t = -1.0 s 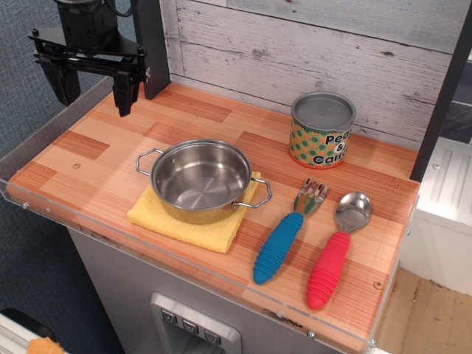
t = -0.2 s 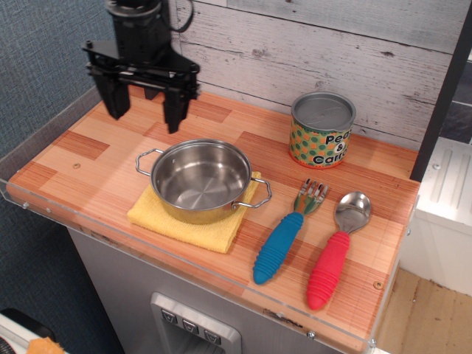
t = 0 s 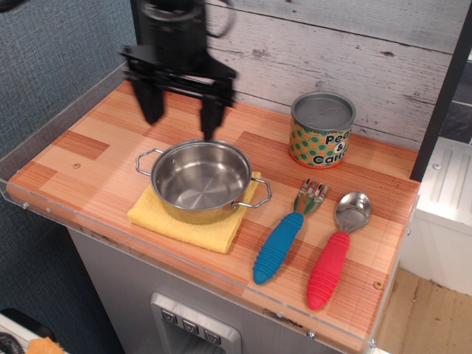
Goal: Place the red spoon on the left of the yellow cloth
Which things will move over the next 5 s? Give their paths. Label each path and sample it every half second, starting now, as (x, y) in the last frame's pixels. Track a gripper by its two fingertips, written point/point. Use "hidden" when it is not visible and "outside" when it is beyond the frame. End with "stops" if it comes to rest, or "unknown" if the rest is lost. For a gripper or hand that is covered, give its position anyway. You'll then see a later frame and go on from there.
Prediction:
red-handled spoon: (338, 249) (338, 249) (338, 249) (338, 249) (338, 249) (338, 249) (338, 249) (312, 245) (256, 199) (161, 158) (104, 128)
black robot gripper: (153, 123)/(208, 140) (238, 147)/(295, 173) (308, 203)/(371, 227) (320, 237)/(381, 262) (322, 245)/(383, 268) (323, 247)/(370, 266) (326, 247)/(353, 258) (301, 240)/(329, 251) (249, 192)/(275, 202) (157, 154)/(181, 162) (100, 125)/(121, 133)

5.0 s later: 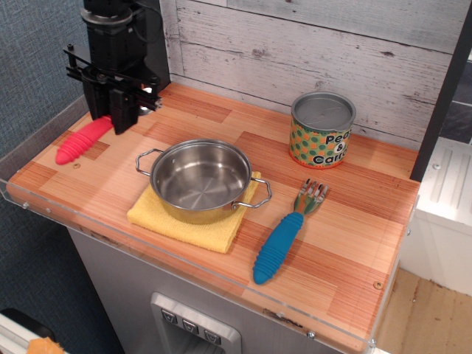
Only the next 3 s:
red-handled spoon: (104, 128) (95, 132) (100, 137) (106, 142) (112, 148) (114, 160) (119, 164)
black robot gripper: (100, 125)/(121, 133) (91, 129)/(109, 139) (98, 133)/(116, 143) (103, 139)/(122, 148) (108, 145)/(128, 153) (107, 156)/(129, 164) (93, 155)/(134, 167)

